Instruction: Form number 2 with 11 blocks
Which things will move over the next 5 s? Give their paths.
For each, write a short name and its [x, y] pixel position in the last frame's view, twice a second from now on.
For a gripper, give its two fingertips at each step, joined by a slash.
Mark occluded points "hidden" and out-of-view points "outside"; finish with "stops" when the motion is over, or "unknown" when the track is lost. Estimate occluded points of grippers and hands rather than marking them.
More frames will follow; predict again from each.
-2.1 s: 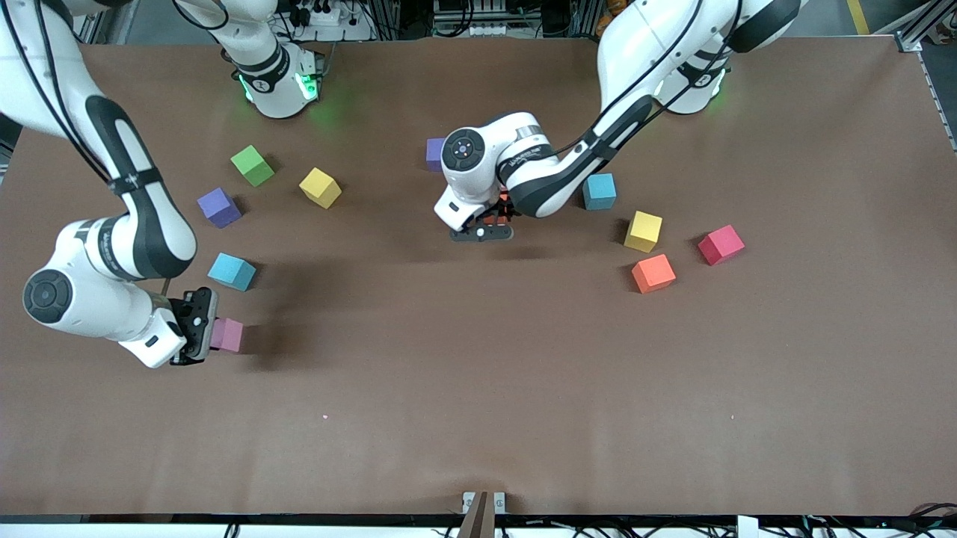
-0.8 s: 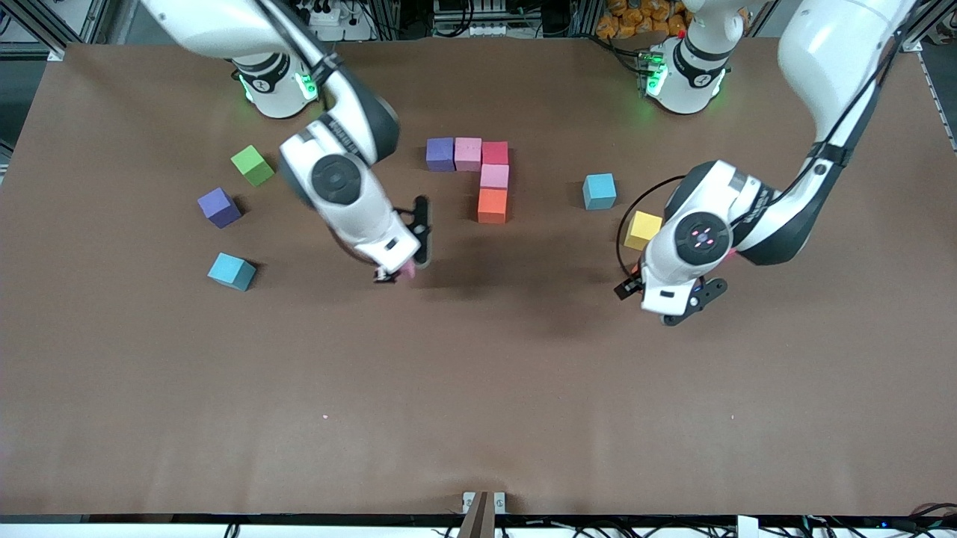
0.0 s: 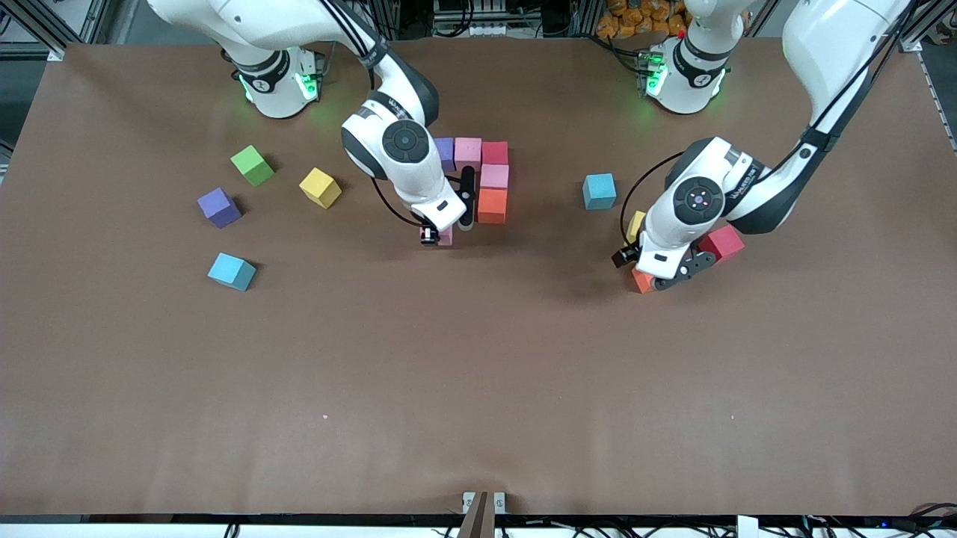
pink block: [438, 232] [446, 220] [454, 211] [459, 207] stops
light blue block: [600, 191] hidden hidden [600, 191] [600, 191] [600, 191] [600, 191] [600, 194] [600, 198] [600, 202] [598, 211]
robot's left gripper: [623, 261]/[657, 243] [584, 227]/[620, 213] [575, 199]/[611, 189] [583, 198]/[619, 188] [585, 188]/[620, 178] [580, 187]/[616, 178] [583, 190]/[618, 181] [576, 184]/[611, 177] [579, 189]/[614, 181] [585, 190]/[607, 185] [583, 214]/[603, 204]
robot's right gripper: [434, 239]/[435, 218] [441, 226]/[443, 206] [454, 215]/[455, 194] [458, 213]/[459, 193] stops

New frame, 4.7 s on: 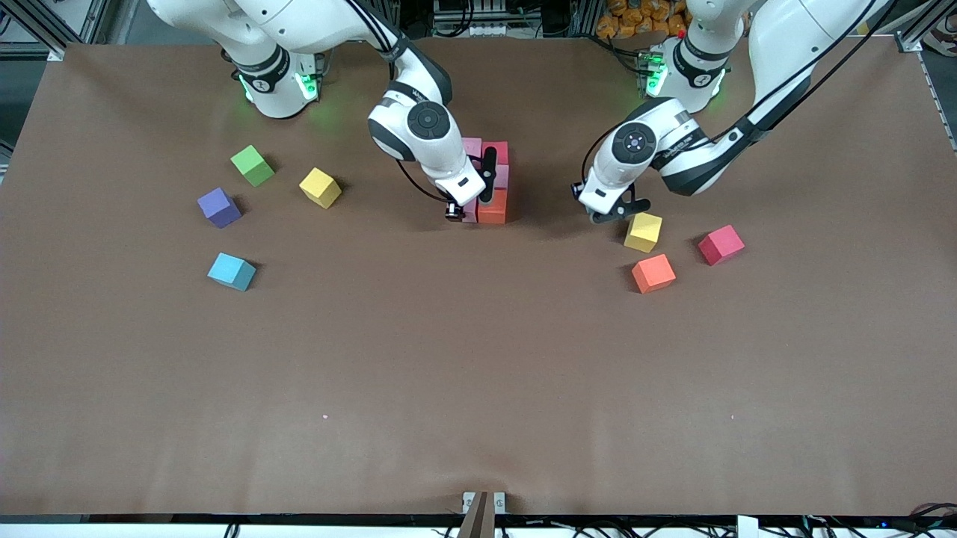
light blue block: [600, 203] [598, 216] [596, 229] [591, 236] [555, 228] [506, 214] [457, 199] [428, 197] stops
robot's left gripper: [584, 197]/[606, 191] [584, 223]/[602, 210] [585, 237]/[599, 219] [584, 246]/[594, 226] [540, 234]/[548, 212] [491, 221]/[497, 198] [445, 214]/[448, 191] [421, 214]/[421, 191] [418, 218]/[417, 196] [417, 214]/[417, 192] [423, 212]/[424, 190]
robot's right gripper: [460, 216]/[463, 196] [460, 220]/[464, 194] [460, 222]/[464, 190] [459, 220]/[463, 186] [406, 219]/[418, 183] [313, 269]/[336, 232] [232, 293]/[257, 256] [212, 301]/[233, 264] [204, 299]/[222, 264] [208, 292]/[221, 255] [213, 288]/[226, 252]

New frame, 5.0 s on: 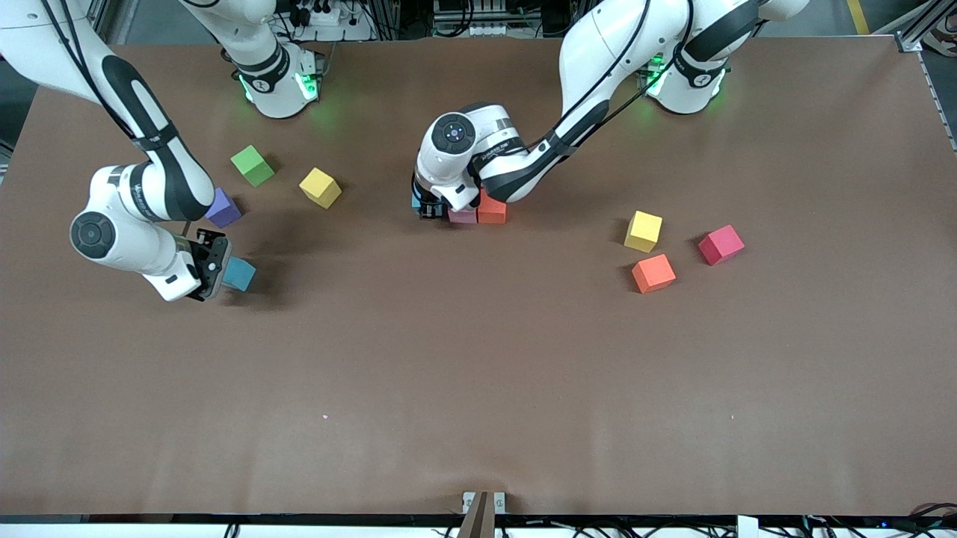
light blue block: [232, 272] [233, 274] [232, 276] [235, 281] [242, 288] [250, 294] [269, 296] [296, 291] [327, 276] [362, 255] [397, 233]
robot's left gripper: [422, 212]/[423, 190] [427, 210]/[429, 189] [428, 211]/[430, 190] [430, 214]/[432, 192] [431, 214]/[433, 193] [429, 220]/[433, 186] [425, 219]/[429, 184] [439, 224]/[442, 187] [502, 277]/[504, 238] [559, 306]/[572, 268] [609, 320]/[631, 286]
robot's right gripper: [213, 288]/[226, 252] [220, 293]/[232, 257] [227, 289]/[234, 266] [228, 290]/[234, 269] [234, 302]/[239, 280] [240, 307]/[247, 285] [263, 307]/[271, 285] [284, 302]/[294, 281] [323, 289]/[336, 268] [355, 268]/[372, 252] [391, 240]/[413, 232]

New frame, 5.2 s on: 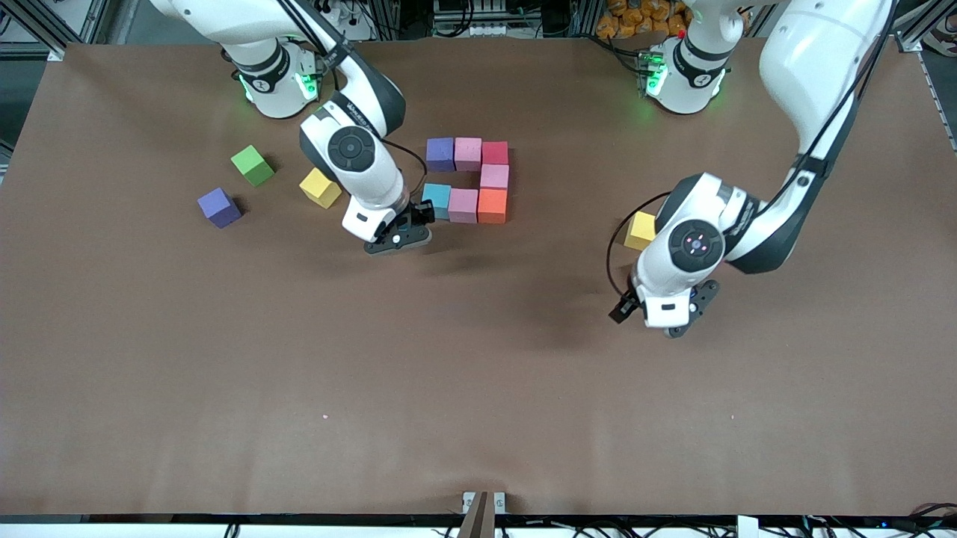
light blue block: [410, 226] [424, 229] stops
robot's left gripper: [620, 312]/[646, 280] [641, 304]/[674, 280] [636, 294]/[670, 274] [643, 289]/[677, 271] [647, 290]/[681, 272] [647, 288]/[685, 276] [637, 291]/[675, 281] [633, 289]/[671, 281] [635, 291]/[673, 282] stops
robot's right gripper: [399, 235]/[421, 229] [413, 234]/[435, 233] [423, 228]/[444, 229] [424, 227]/[444, 228] [421, 228]/[442, 229] [420, 229]/[441, 230] [414, 228]/[445, 230] [413, 230]/[446, 233] [383, 224]/[422, 223] [308, 247]/[346, 233] [270, 261]/[303, 241]

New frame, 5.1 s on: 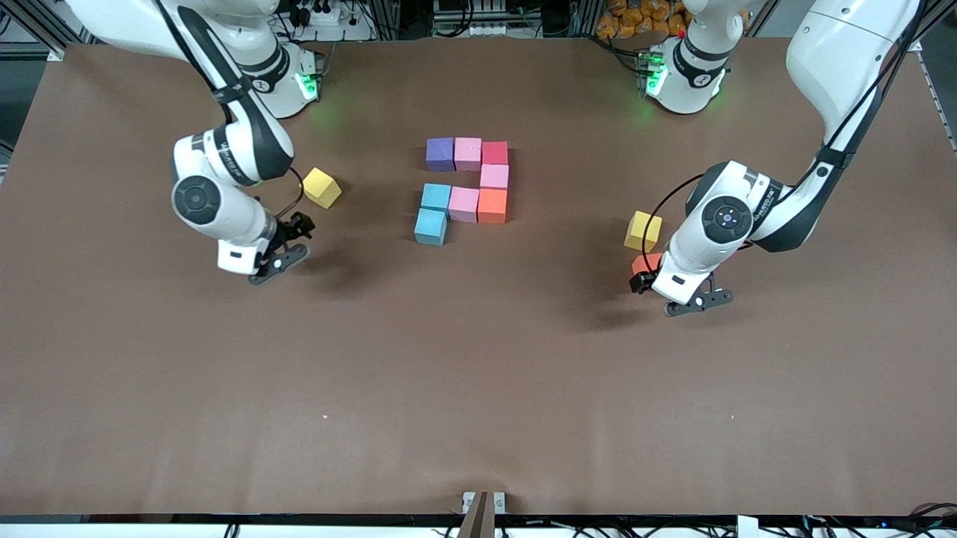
orange block: [653, 273] [652, 272] [652, 272] [651, 271] [649, 271] [650, 282] [644, 287] [590, 285] [548, 290] [578, 307] [632, 320]
robot's left gripper: [641, 291]/[679, 282] [635, 284]/[673, 275] [634, 282]/[671, 272] [641, 282]/[665, 275] [640, 282]/[663, 272] [646, 298]/[666, 284] [648, 306]/[665, 289] [588, 301]/[608, 286] [526, 303]/[547, 290] [581, 328]/[598, 309] [630, 340]/[643, 318]
robot's right gripper: [273, 256]/[306, 236] [282, 231]/[309, 207] [313, 217]/[334, 188] [323, 204]/[343, 175] [295, 216]/[319, 187] [218, 219]/[249, 190] [179, 228]/[210, 201] [188, 231]/[215, 206] [194, 219]/[220, 195] [201, 216]/[227, 192] [203, 210]/[229, 188]

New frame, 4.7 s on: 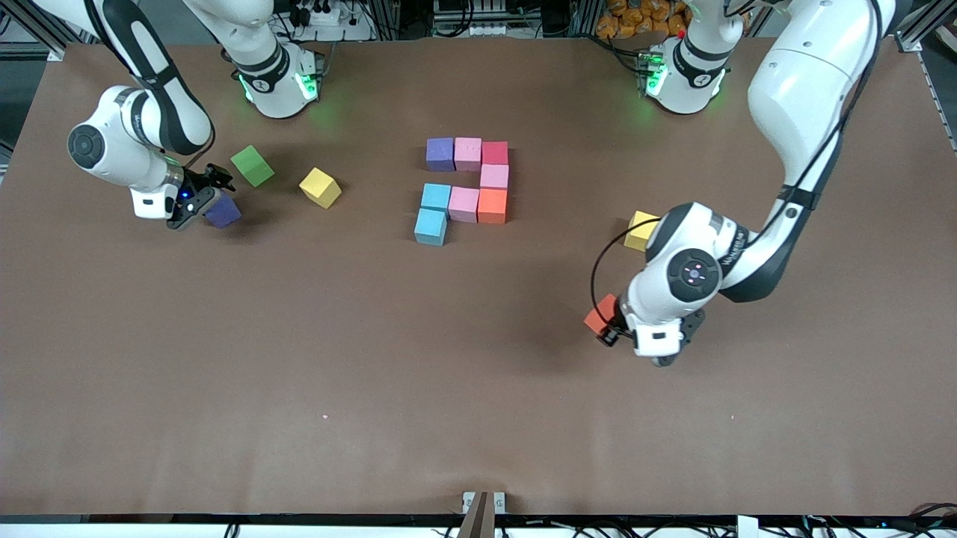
orange block: [606, 315] [648, 323] [674, 318] [671, 311] [672, 311] [675, 317] [673, 322] [654, 328] [651, 332] [630, 327] [608, 320]
purple block: [218, 208] [218, 208] [218, 208] [220, 212] [230, 227] [283, 242] [365, 257] [418, 264] [424, 263] stops
robot's left gripper: [605, 334]/[620, 314] [650, 343]/[662, 319] [677, 335]/[687, 311] [675, 329]/[684, 304] [675, 330]/[684, 304] [679, 336]/[687, 310] [681, 341]/[690, 315] [655, 346]/[666, 322] [658, 353]/[669, 328] [634, 346]/[644, 321] [613, 338]/[619, 312]
robot's right gripper: [204, 211]/[230, 189] [202, 211]/[228, 190] [204, 212]/[229, 192] [209, 214]/[227, 199] [213, 229]/[231, 214] [275, 241]/[296, 228] [356, 255]/[378, 248] [409, 259]/[431, 258] [414, 256]/[436, 256] stops

